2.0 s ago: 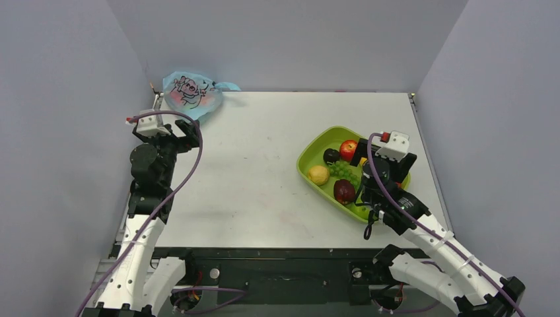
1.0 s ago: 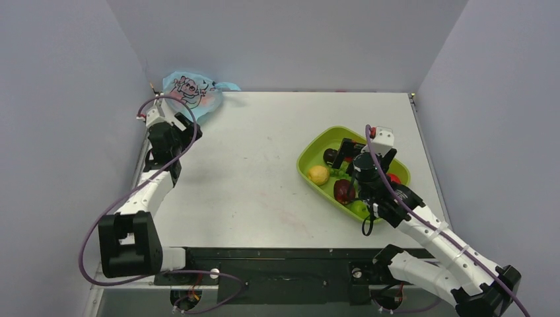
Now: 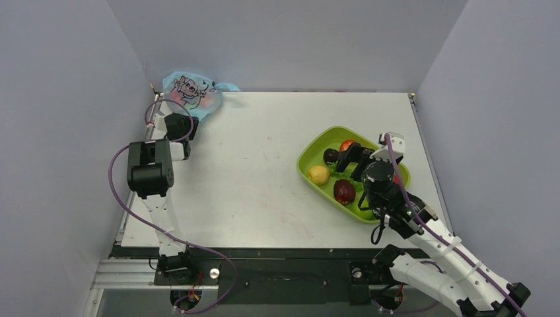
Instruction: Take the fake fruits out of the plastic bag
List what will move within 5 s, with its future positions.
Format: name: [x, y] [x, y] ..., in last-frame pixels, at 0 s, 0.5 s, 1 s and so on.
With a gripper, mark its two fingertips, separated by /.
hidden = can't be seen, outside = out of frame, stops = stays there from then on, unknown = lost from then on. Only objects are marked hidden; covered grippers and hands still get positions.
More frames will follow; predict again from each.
light blue printed plastic bag: [193, 95] [194, 104] [207, 146] [211, 162] [211, 162] [211, 162] [211, 162] [211, 163] [213, 165] [216, 169] [218, 175]
robot's left gripper: [194, 124]/[195, 118] [193, 129]/[193, 129] [201, 172]/[201, 172] [197, 202]/[201, 193] [206, 176]/[215, 171] [229, 142]/[240, 142] [233, 150]/[246, 153] [232, 155]/[243, 158] [241, 166]/[241, 166] [236, 153]/[236, 153] [216, 158]/[216, 158]
robot's right gripper: [341, 152]/[368, 159] [336, 154]/[363, 161] [311, 167]/[337, 167] [272, 184]/[297, 179] [278, 179]/[301, 177] [287, 175]/[310, 175] [287, 176]/[310, 176] [281, 171]/[305, 172] [279, 178]/[302, 178] [271, 195]/[292, 193] [255, 180]/[278, 177]

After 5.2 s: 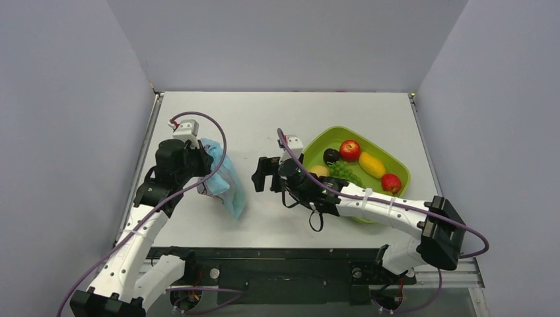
light blue printed plastic bag: [219, 177] [215, 176] [214, 176] [217, 177] [221, 179] [223, 181] [231, 183] [239, 187] [242, 189] [241, 187] [240, 184]
robot's left gripper: [211, 158]/[211, 158] [204, 156]/[204, 156] [203, 156]/[203, 156] [206, 158]/[206, 158] [208, 155]/[218, 156] [202, 145]/[214, 144] [227, 162]/[229, 162] [235, 165]/[235, 165] [234, 165]/[234, 165] [229, 163]/[229, 163] [205, 156]/[205, 156]
robot's right gripper: [253, 177]/[277, 175] [242, 173]/[267, 170] [226, 168]/[247, 166] [219, 169]/[236, 166] [222, 173]/[222, 173] [237, 177]/[237, 177] [245, 171]/[248, 169] [247, 159]/[260, 154] [242, 173]/[252, 170] [248, 169]/[249, 169] [251, 163]/[251, 163]

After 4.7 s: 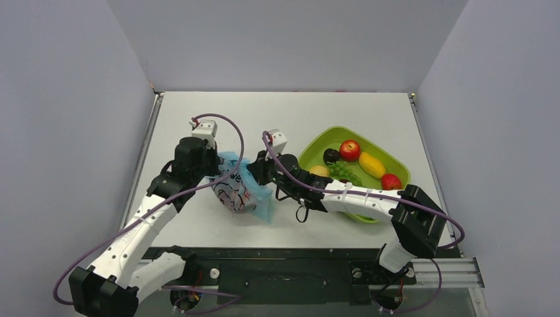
robot's left gripper: [218, 159]/[218, 159] [204, 156]/[208, 156] [212, 156]/[223, 158] [225, 162]/[235, 165] [230, 167]/[230, 167] [186, 154]/[186, 154] [199, 155]/[199, 155] [201, 156]/[201, 156] [200, 156]/[200, 156] [188, 155]/[188, 155] [193, 155]/[200, 155]
robot's right gripper: [248, 166]/[248, 166] [252, 165]/[252, 165] [244, 176]/[244, 176] [246, 174]/[246, 174] [252, 173]/[252, 173] [260, 163]/[260, 163] [253, 172]/[265, 165] [234, 172]/[248, 160] [238, 165]/[242, 163] [261, 155]/[261, 155] [253, 157]/[253, 157]

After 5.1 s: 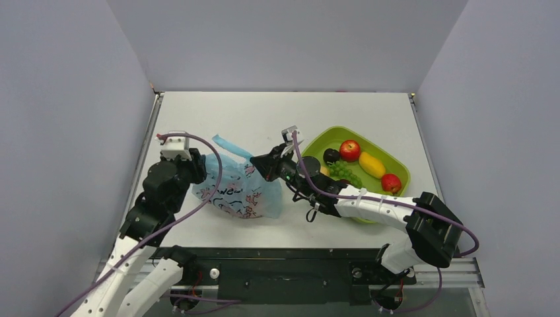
light blue printed plastic bag: [238, 184] [238, 186] [239, 189] [239, 190] [232, 177] [224, 159] [235, 179] [238, 180] stops
robot's left gripper: [192, 155]/[202, 155] [217, 149]/[229, 154] [205, 168]/[219, 169] [187, 188]/[200, 178] [207, 164]/[207, 164] [162, 138]/[162, 138] [204, 175]/[204, 175] [211, 184]/[211, 184] [216, 190]/[216, 190] [215, 192]/[215, 192] [209, 190]/[213, 186]
robot's right gripper: [251, 158]/[251, 158] [249, 161]/[249, 161] [249, 161]/[249, 161] [249, 162]/[249, 162] [245, 158]/[245, 158] [241, 114]/[241, 114] [250, 172]/[265, 163] [244, 156]/[265, 144] [228, 171]/[251, 159] [226, 193]/[246, 176] [243, 166]/[243, 165]

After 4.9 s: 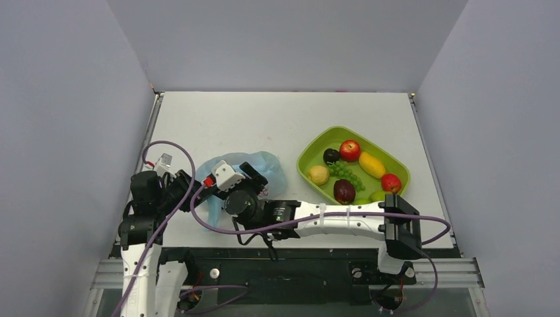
light blue printed plastic bag: [241, 181] [241, 172] [242, 171] [243, 174] [242, 175] [234, 158] [211, 126] [223, 146] [226, 156] [231, 162] [234, 164]
robot's left gripper: [212, 192]/[215, 189] [202, 173]/[207, 170] [228, 179]/[242, 179] [224, 173]/[245, 178] [211, 162]/[219, 162] [178, 130]/[178, 130] [161, 108]/[161, 108] [208, 178]/[208, 178] [215, 188]/[215, 188] [220, 193]/[220, 193] [221, 208]/[227, 206]
robot's right gripper: [234, 177]/[248, 166] [258, 146]/[258, 146] [263, 141]/[263, 141] [268, 145]/[268, 145] [267, 146]/[267, 146] [251, 114]/[251, 114] [249, 82]/[249, 82] [266, 171]/[282, 167] [239, 173]/[247, 170] [240, 192]/[245, 191] [242, 197]/[248, 195]

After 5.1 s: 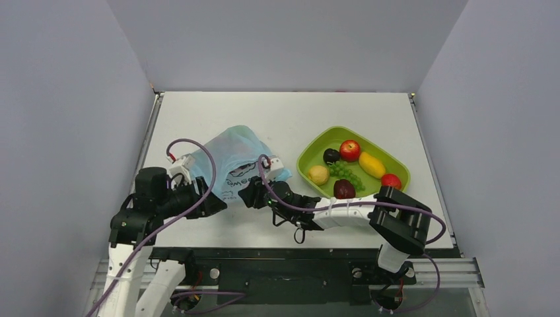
light blue printed plastic bag: [235, 165] [236, 168] [240, 173] [239, 170] [240, 172] [241, 176] [239, 177] [245, 176] [245, 175] [243, 175] [238, 175]
green fake fruit: [240, 135] [240, 135] hidden hidden hidden hidden hidden [248, 154] [245, 156] [244, 156] hidden
robot's left gripper: [217, 206]/[225, 205] [204, 148]/[216, 149] [243, 159]/[256, 164] [233, 162]/[245, 169] [233, 159]/[233, 159] [232, 151]/[232, 151] [226, 148]/[226, 148] [230, 149]/[230, 149] [222, 148]/[222, 148] [222, 148]/[222, 148] [215, 147]/[215, 147]
robot's right gripper: [240, 191]/[246, 190] [237, 188]/[242, 187] [252, 186]/[259, 185] [255, 182]/[262, 182] [238, 179]/[245, 178] [214, 209]/[219, 205] [245, 201]/[252, 199] [241, 198]/[254, 191] [233, 209]/[247, 195] [231, 212]/[242, 204] [189, 222]/[189, 222]

